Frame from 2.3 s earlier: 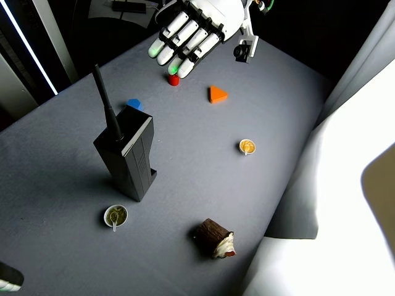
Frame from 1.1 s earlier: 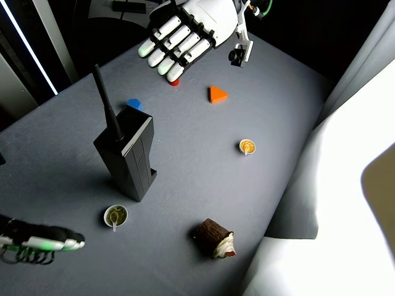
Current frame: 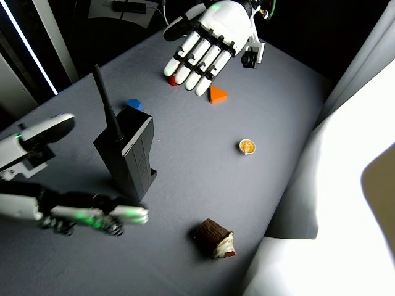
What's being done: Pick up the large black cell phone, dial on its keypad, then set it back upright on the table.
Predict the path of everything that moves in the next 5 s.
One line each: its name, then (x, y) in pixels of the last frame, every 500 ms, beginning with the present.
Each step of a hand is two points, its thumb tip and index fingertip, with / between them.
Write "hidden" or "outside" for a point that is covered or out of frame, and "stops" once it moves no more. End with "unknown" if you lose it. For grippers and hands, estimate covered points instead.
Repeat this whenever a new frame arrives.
large black cell phone with antenna: (127, 148) (127, 148) (127, 148) (126, 147) (123, 142) (120, 137) (102, 127) (87, 119) (91, 116) (95, 114) (99, 109)
left robot hand: (74, 120)/(147, 211) (89, 115)/(160, 195) (103, 113)/(170, 180) (111, 119)/(171, 169) (110, 114)/(162, 149) (109, 109)/(152, 129) (74, 107)/(130, 112) (46, 106)/(113, 98) (48, 105)/(118, 95) (50, 104)/(122, 92) (53, 99)/(126, 86)
right robot hand: (165, 38)/(166, 75) (167, 36)/(168, 73) (168, 34)/(170, 71) (168, 34)/(169, 70) (169, 35)/(171, 71) (170, 35)/(172, 71) (191, 52)/(181, 80) (206, 65)/(185, 88) (194, 69)/(168, 93) (181, 72)/(149, 97) (169, 78)/(133, 100)

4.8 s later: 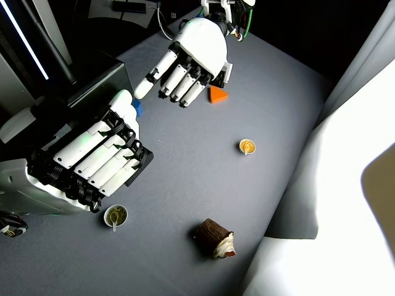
large black cell phone with antenna: (96, 113) (102, 102) (107, 95) (104, 99) (103, 105) (101, 107) (100, 110) (106, 137) (120, 142) (126, 142) (126, 142)
left robot hand: (51, 104)/(123, 91) (57, 93)/(130, 78) (62, 84)/(133, 68) (58, 89)/(131, 71) (57, 95)/(131, 79) (54, 98)/(128, 81) (54, 101)/(127, 86) (63, 129)/(137, 126) (81, 133)/(149, 133) (90, 132)/(155, 131) (91, 131)/(154, 131)
right robot hand: (173, 73)/(136, 98) (164, 86)/(128, 102) (177, 96)/(145, 128) (199, 93)/(185, 122) (197, 97)/(188, 126) (180, 93)/(158, 120) (173, 84)/(141, 107) (185, 64)/(163, 86) (170, 39)/(152, 60) (155, 4)/(154, 30) (161, 21)/(170, 84)

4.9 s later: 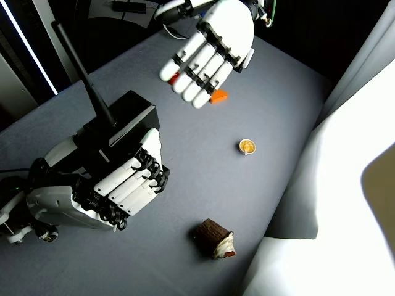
large black cell phone with antenna: (125, 141) (129, 146) (128, 146) (127, 147) (127, 149) (123, 149) (117, 150) (114, 152) (119, 146) (123, 141) (125, 142)
left robot hand: (90, 131)/(154, 129) (97, 133)/(156, 136) (97, 133)/(154, 137) (98, 133)/(154, 139) (99, 132)/(152, 140) (95, 133)/(148, 141) (88, 136)/(141, 144) (85, 139)/(138, 146) (89, 133)/(141, 140) (91, 127)/(149, 134) (95, 126)/(159, 142)
right robot hand: (156, 18)/(162, 79) (181, 33)/(206, 105) (191, 42)/(210, 110) (191, 48)/(206, 113) (187, 49)/(200, 114) (193, 48)/(207, 112) (189, 46)/(202, 111) stops

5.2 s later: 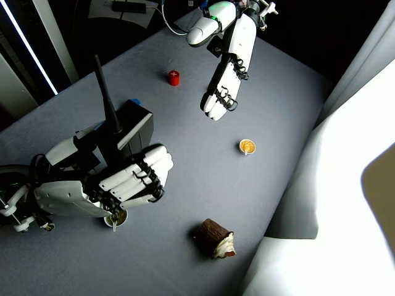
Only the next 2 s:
left robot hand: (98, 126)/(164, 147) (96, 112)/(169, 168) (55, 102)/(165, 181) (22, 92)/(144, 197) (0, 96)/(79, 210)
right robot hand: (189, 44)/(202, 110) (189, 44)/(202, 110) (188, 43)/(201, 110) (181, 41)/(193, 109) (184, 41)/(195, 108)

